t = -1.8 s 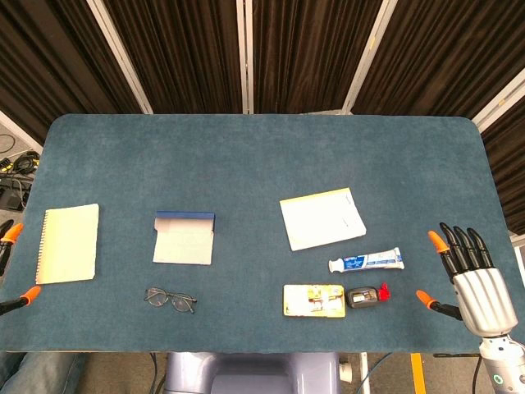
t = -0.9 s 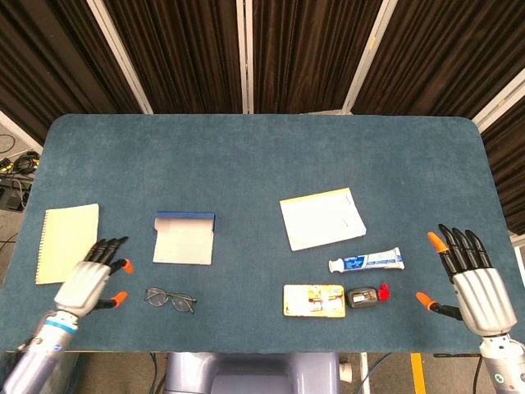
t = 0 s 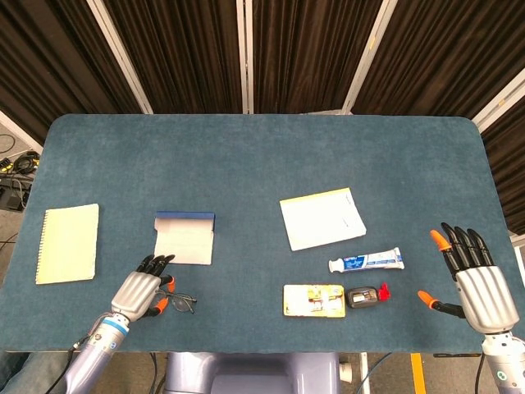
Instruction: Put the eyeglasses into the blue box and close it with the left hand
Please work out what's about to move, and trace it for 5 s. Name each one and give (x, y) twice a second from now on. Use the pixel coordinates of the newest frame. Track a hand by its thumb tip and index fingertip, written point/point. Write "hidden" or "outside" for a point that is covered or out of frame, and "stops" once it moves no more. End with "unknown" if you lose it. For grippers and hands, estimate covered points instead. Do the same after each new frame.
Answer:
eyeglasses: (171, 300) (171, 300) (171, 300) (168, 302) (168, 284) (173, 246) (179, 232) stops
left robot hand: (167, 299)/(171, 291) (167, 298)/(170, 292) (168, 298)/(170, 294) (167, 296)/(169, 295) (167, 279)/(169, 278) (171, 243)/(172, 242) (177, 230)/(178, 228) (180, 232)/(183, 224) (183, 242)/(190, 200) (189, 247)/(199, 197) (192, 241)/(202, 191)
right robot hand: (418, 291)/(431, 231) (418, 292)/(431, 231) (418, 292)/(431, 231) (418, 291)/(431, 231) (417, 292)/(430, 231) (416, 289)/(428, 229) (417, 286)/(429, 226) (419, 286)/(432, 225) (419, 285)/(432, 225) (422, 283)/(436, 223) (423, 282)/(438, 222)

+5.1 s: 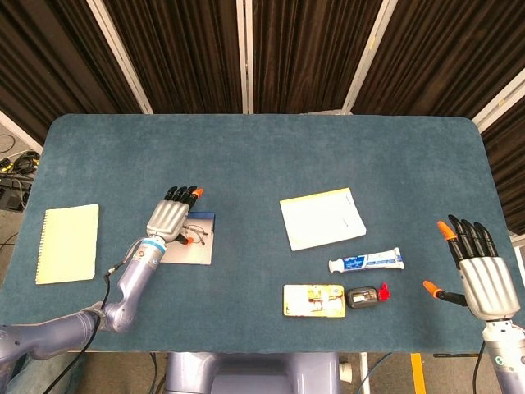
eyeglasses: (183, 231) (183, 227) (184, 226) (187, 224) (188, 223) (188, 223) (188, 223) (188, 223) (188, 223) (188, 223) (189, 218)
left robot hand: (193, 240)/(203, 190) (189, 232)/(199, 181) (183, 231)/(192, 181) (181, 228)/(189, 179) (180, 229)/(188, 179) (172, 249)/(181, 212) (173, 265)/(182, 239) (179, 266)/(187, 242) (182, 265)/(189, 240) (183, 265)/(189, 241) (181, 258)/(188, 239)

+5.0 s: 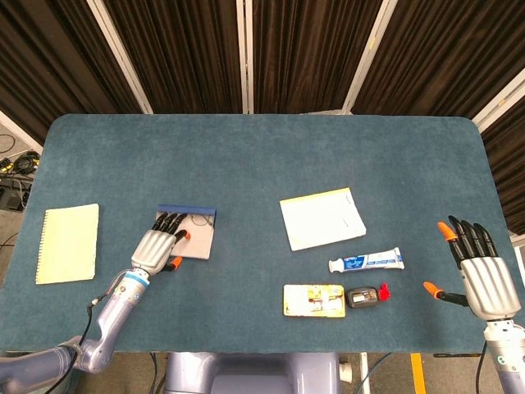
eyeglasses: (189, 218) (189, 216) (188, 221) (181, 241) (169, 260) hidden hidden hidden hidden hidden hidden
blue glasses box: (184, 231) (186, 224) (186, 226) (179, 241) (168, 259) (172, 263) (173, 262) (173, 262) (173, 262) (170, 261) (167, 255)
left robot hand: (181, 258)/(188, 239) (179, 244)/(186, 231) (179, 245)/(183, 239) (165, 251)/(166, 249) (151, 265)/(153, 263) (162, 261)/(165, 258) (163, 260)/(176, 222) (159, 275)/(178, 223) (161, 274)/(180, 232) (159, 270)/(170, 247) (157, 265)/(167, 241)

